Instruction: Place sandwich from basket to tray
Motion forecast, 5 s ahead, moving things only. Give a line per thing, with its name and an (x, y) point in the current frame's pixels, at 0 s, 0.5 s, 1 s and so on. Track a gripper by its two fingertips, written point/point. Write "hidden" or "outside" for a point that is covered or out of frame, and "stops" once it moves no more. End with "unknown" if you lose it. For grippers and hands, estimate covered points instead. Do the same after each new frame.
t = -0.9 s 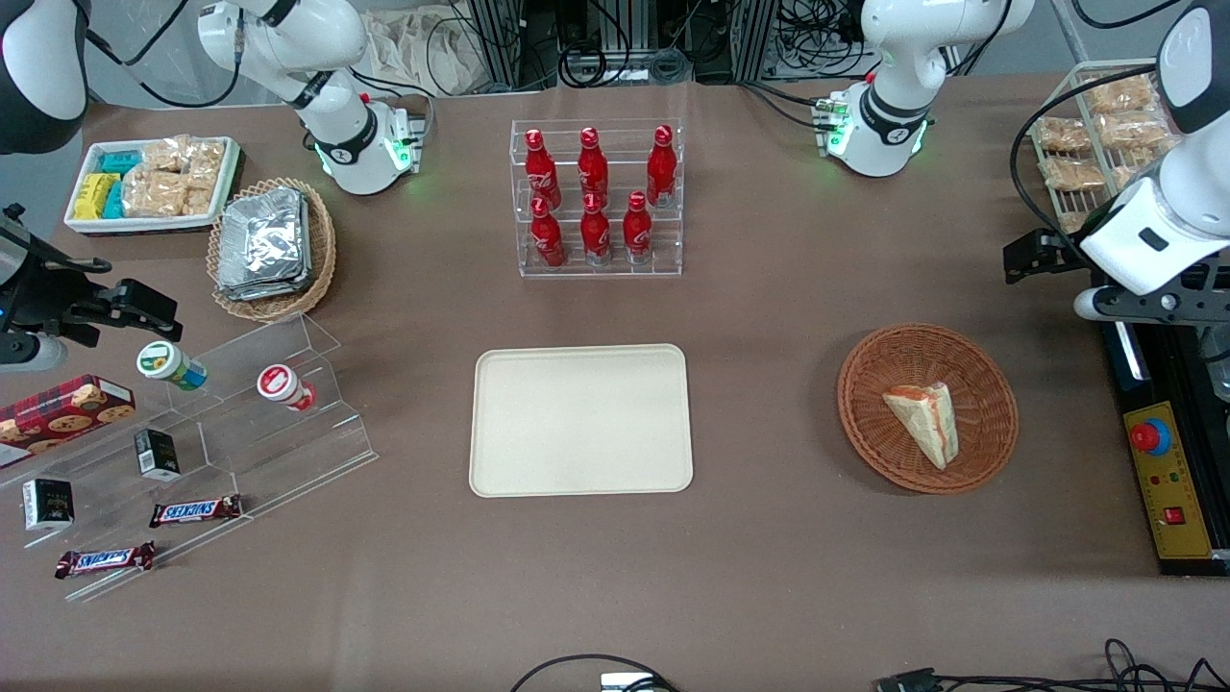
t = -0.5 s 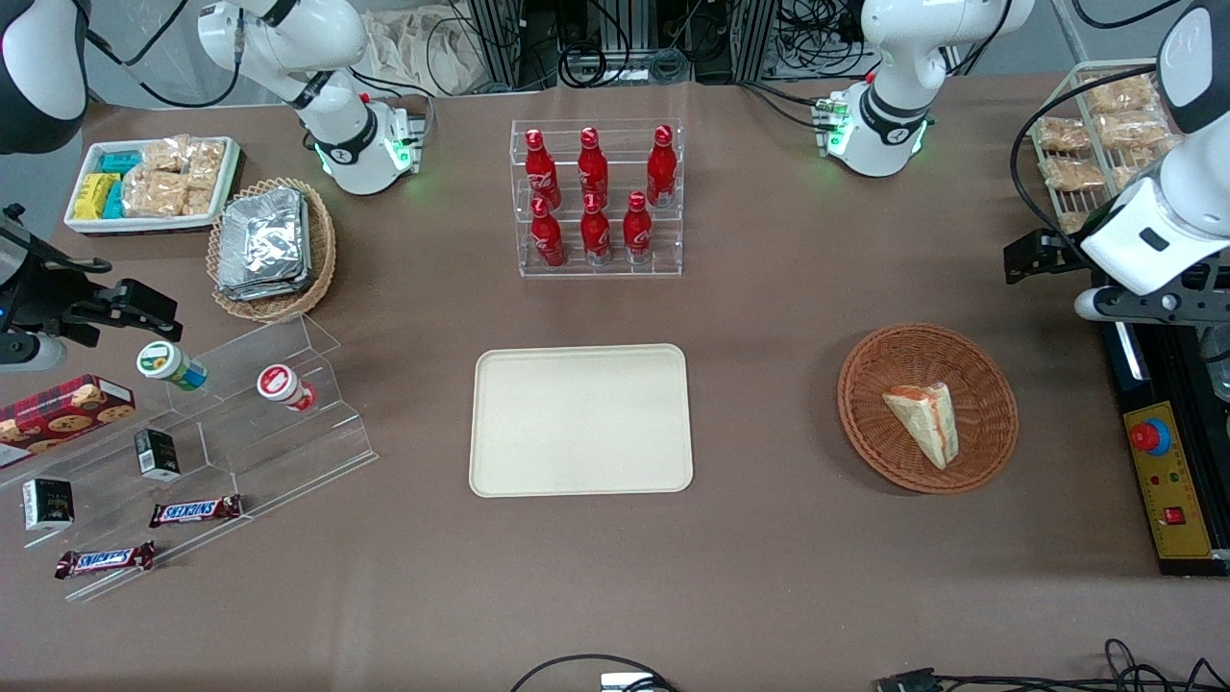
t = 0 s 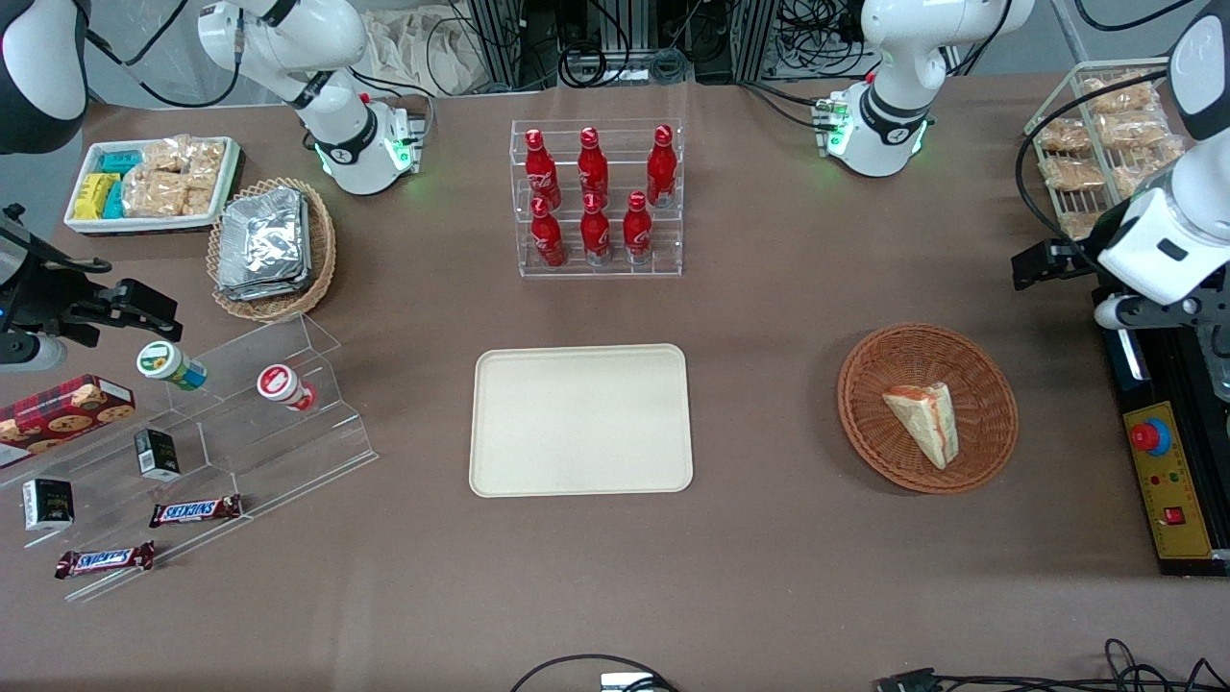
wrapped triangular sandwich: (926, 419) (926, 419) (926, 419) (926, 419) (926, 419) (922, 422) (871, 421) (803, 419) (731, 417) (678, 421) (668, 425)
gripper: (1020, 284)/(1096, 277) (989, 333)/(1048, 308) (961, 393)/(1011, 365) (938, 431)/(982, 401) (908, 443)/(947, 411) (904, 434)/(932, 411) (889, 422)/(906, 411) (840, 414)/(853, 412) (716, 416)/(729, 416) (668, 419)/(679, 420) (661, 418)/(669, 418)

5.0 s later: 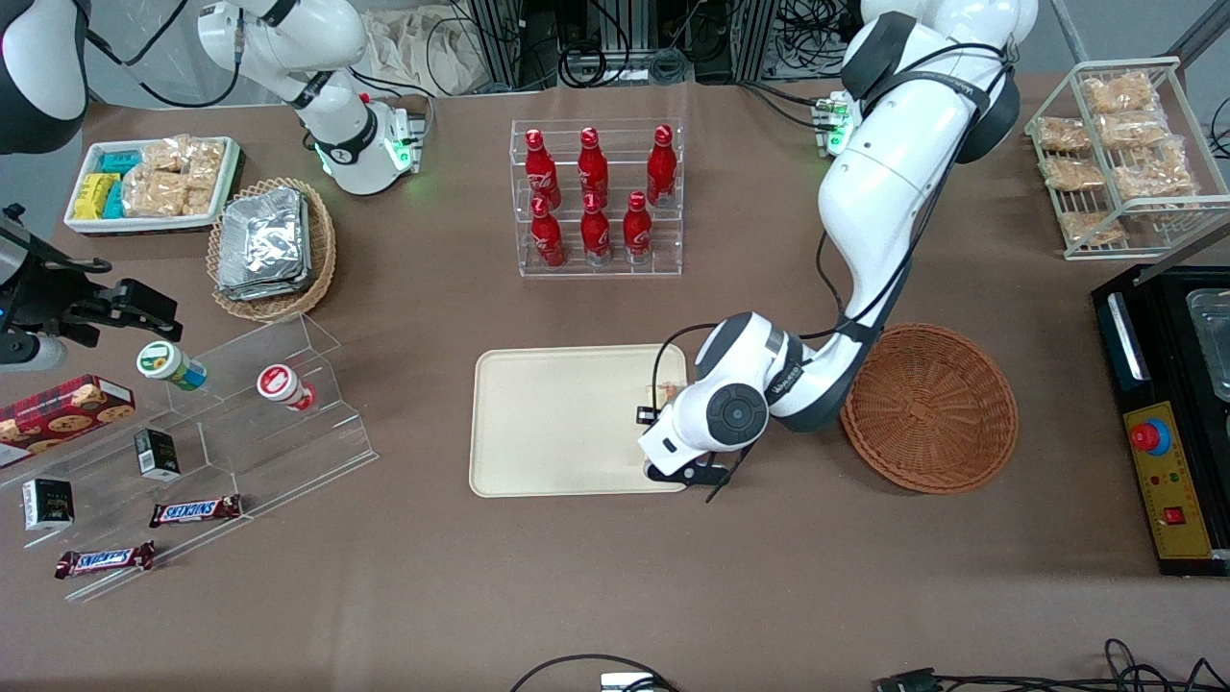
gripper: (660, 419)/(669, 419) (642, 429)/(683, 432) (673, 446)/(727, 446) (838, 407)/(905, 407) (1047, 308)/(1124, 308) (1029, 281)/(1104, 279) (1026, 280)/(1103, 278) (1034, 293)/(1112, 289) stops

